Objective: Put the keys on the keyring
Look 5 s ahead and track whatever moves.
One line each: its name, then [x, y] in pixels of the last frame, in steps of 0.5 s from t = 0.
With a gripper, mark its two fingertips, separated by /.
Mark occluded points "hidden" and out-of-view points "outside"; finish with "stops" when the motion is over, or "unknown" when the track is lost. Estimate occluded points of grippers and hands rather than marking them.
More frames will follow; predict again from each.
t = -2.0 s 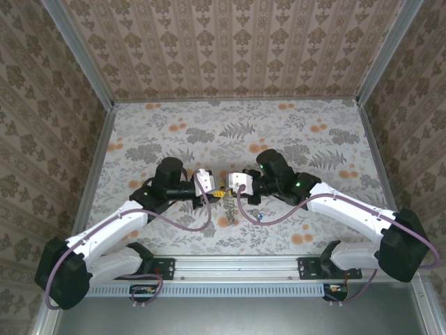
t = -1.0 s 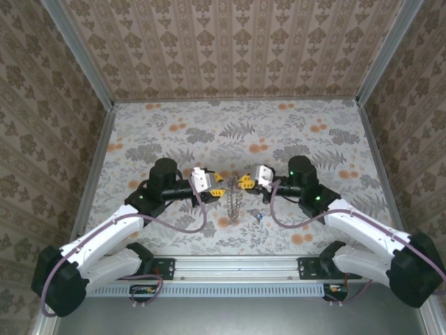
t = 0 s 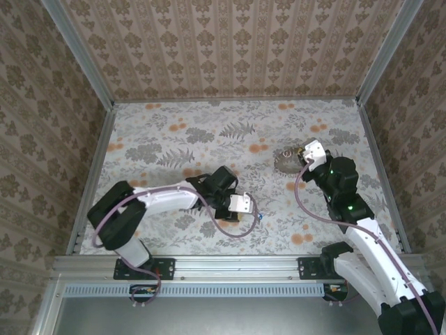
large metal keyring with small rings: [290, 161] [298, 162] [301, 163] [295, 168] [279, 179] [261, 194] [243, 208] [238, 211] [242, 207] [238, 201] [237, 198]
key with blue tag: [256, 215] hidden hidden [251, 193] [247, 193] [241, 193] [235, 193] [232, 193] [232, 193] [232, 189] [232, 187]
robot's left gripper: [241, 208]/[240, 218] [249, 205]/[247, 213] [250, 211]/[250, 214] [250, 211]/[250, 211] [235, 182]/[235, 182] [229, 185]/[229, 185] [232, 190]/[232, 190] [232, 191]/[232, 191] [231, 190]/[231, 190] [232, 186]/[232, 186] [231, 184]/[231, 184]
robot's right gripper: [301, 149]/[302, 149] [308, 151]/[308, 151] [310, 152]/[311, 151] [307, 154]/[307, 154] [279, 173]/[279, 173] [245, 195]/[245, 194] [238, 195]/[238, 194] [238, 195]/[238, 194] [238, 192]/[238, 191] [238, 185]/[238, 185] [238, 182]/[238, 181]

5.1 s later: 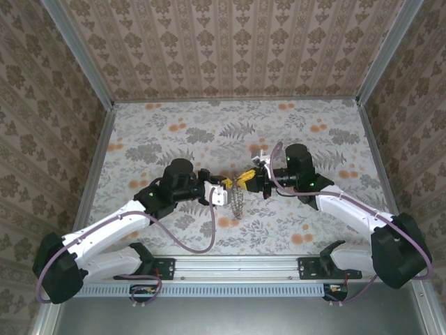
large metal keyring with small rings: [236, 197] [237, 187] [231, 186] [229, 188] [227, 191] [223, 194] [222, 195] [221, 199] [223, 201] [221, 202] [220, 197]
key with blue tag: [232, 186] [232, 180] [227, 181] [224, 183] [221, 184] [220, 185] [219, 188] [217, 192] [218, 195] [218, 197] [216, 192]
robot's left gripper: [231, 184]/[231, 184] [232, 179]/[233, 183] [218, 170]/[222, 181] [221, 173]/[224, 183] [221, 173]/[223, 181] [221, 178]/[222, 181] [219, 181]/[219, 181] [217, 189]/[217, 189] [218, 189]/[218, 190] [217, 185]/[218, 192] [217, 180]/[218, 187]
robot's right gripper: [238, 181]/[238, 181] [237, 171]/[237, 171] [235, 172]/[235, 171] [229, 180]/[229, 179] [226, 179]/[226, 178] [224, 179]/[225, 178] [223, 182]/[223, 178] [225, 189]/[225, 182] [224, 194]/[224, 188] [221, 189]/[221, 189] [218, 183]/[218, 183]

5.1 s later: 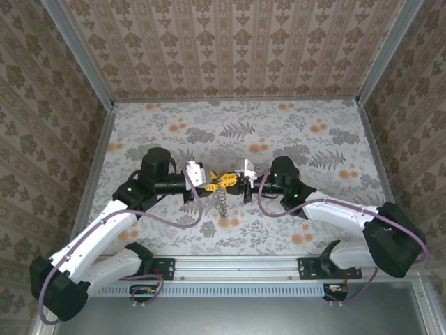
large metal keyring with small rings: [220, 195] [216, 196] [216, 200] [216, 203] [214, 201] [214, 198] [210, 196] [207, 196] [206, 199] [207, 202] [207, 204]
key with blue tag: [216, 191] [214, 193] [214, 196] [214, 197] [211, 195] [210, 192] [208, 190] [205, 190] [203, 194] stops
robot's left gripper: [216, 180]/[218, 186] [214, 186]/[214, 186] [213, 188]/[213, 188] [213, 191]/[213, 191] [211, 188]/[211, 189] [206, 180]/[207, 188] [208, 180]/[208, 182] [206, 182]/[206, 183] [204, 188]/[204, 188] stops
robot's right gripper: [218, 183]/[218, 183] [220, 189]/[220, 182] [220, 195]/[220, 186] [218, 195]/[219, 188] [214, 190]/[214, 189] [213, 186]/[213, 185] [209, 183]/[209, 183] [208, 184]/[208, 183] [209, 188]/[209, 180] [209, 198]/[209, 188] [206, 195]/[206, 188]

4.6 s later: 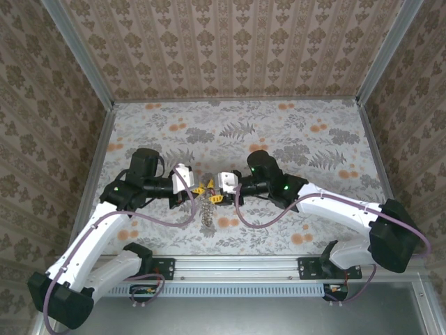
robot's left gripper: [204, 190]/[204, 190] [204, 190]/[204, 190] [203, 190]/[203, 191] [200, 186]/[201, 193] [199, 181]/[200, 187] [201, 185]/[201, 186] [203, 187]/[203, 190] [198, 178]/[201, 187] [201, 184]/[203, 193] [192, 178]/[195, 189] [199, 183]/[200, 191]
robot's right gripper: [208, 198]/[208, 189] [206, 195]/[206, 188] [206, 190]/[206, 189] [209, 186]/[209, 185] [208, 186]/[208, 185] [208, 186]/[208, 185] [209, 182]/[209, 182] [208, 181]/[208, 181] [208, 185]/[208, 184] stops

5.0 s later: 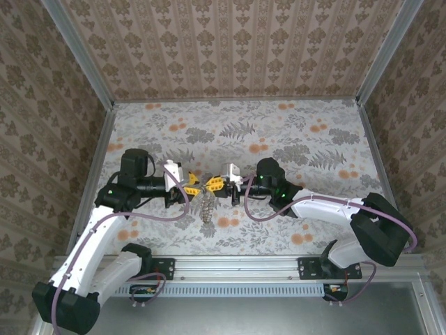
large metal keyring with small rings: [207, 200] [206, 200] [206, 200] [206, 201] [207, 204] [208, 208] [209, 210] [210, 204] [209, 203] [209, 199] [207, 196]
key with blue tag: [203, 193] [203, 192] [203, 193] [202, 195] [204, 198] [205, 201] [205, 202] [204, 197] [202, 194] [201, 191] [199, 189]
robot's left gripper: [199, 183]/[200, 191] [199, 182]/[200, 191] [201, 186]/[202, 191] [201, 190]/[201, 190] [201, 193]/[201, 193] [204, 197]/[204, 197] [205, 197]/[205, 197] [199, 194]/[199, 206] [202, 190]/[203, 196] [202, 189]/[202, 190] [201, 190]/[202, 194]
robot's right gripper: [206, 187]/[206, 186] [205, 187]/[205, 187] [204, 188]/[204, 187] [205, 191]/[205, 187] [210, 199]/[209, 189] [211, 198]/[210, 188] [208, 197]/[208, 197] [211, 195]/[211, 195] [208, 191]/[208, 190] [203, 185]/[204, 184] [200, 179]/[200, 178]

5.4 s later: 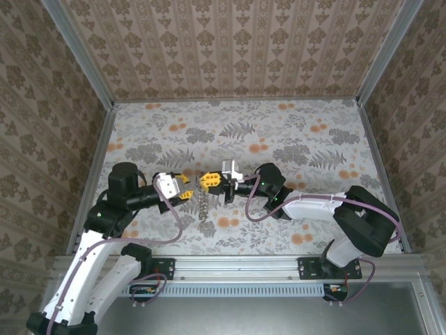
large metal keyring with small rings: [203, 196] [201, 198] [198, 199] [198, 199] [199, 201] [200, 204] [199, 206] [209, 201] [207, 199] stops
key with blue tag: [199, 189] [199, 191] [197, 192] [197, 192] [198, 195] [199, 198] [200, 199] [204, 202] [204, 196] stops
robot's left gripper: [190, 182]/[193, 191] [195, 179]/[197, 188] [197, 184]/[198, 188] [198, 184]/[199, 188] [198, 191]/[198, 191] [199, 194]/[199, 194] [200, 193]/[200, 193] [198, 189]/[199, 196] [199, 187]/[201, 196] [200, 188]/[203, 201] [203, 188]/[204, 192]
robot's right gripper: [200, 182]/[200, 181] [201, 185]/[201, 184] [201, 185]/[201, 184] [200, 186]/[200, 185] [201, 191]/[202, 184] [205, 197]/[204, 188] [204, 196]/[204, 191] [207, 194]/[207, 193] [206, 187]/[206, 187] stops

